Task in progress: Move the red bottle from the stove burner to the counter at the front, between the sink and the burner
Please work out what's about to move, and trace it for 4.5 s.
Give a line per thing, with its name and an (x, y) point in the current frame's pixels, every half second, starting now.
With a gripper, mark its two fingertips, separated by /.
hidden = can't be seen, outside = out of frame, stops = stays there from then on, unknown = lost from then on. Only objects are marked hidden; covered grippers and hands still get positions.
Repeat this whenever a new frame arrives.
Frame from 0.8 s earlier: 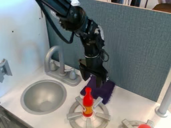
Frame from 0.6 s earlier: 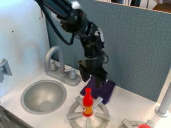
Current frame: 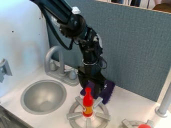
red bottle with orange label: (88, 103) (88, 103) (88, 104) (88, 103) (79, 98) (62, 99) (57, 109) (57, 112) (56, 112) (56, 113)
black robot gripper: (84, 88)/(97, 95) (81, 90)/(94, 98) (82, 94)/(91, 99) (83, 95)/(89, 99) (74, 90)/(80, 93) (58, 92)/(64, 95) (53, 101)/(58, 105) (54, 103)/(58, 107) (49, 103)/(59, 112) (47, 94)/(58, 104)

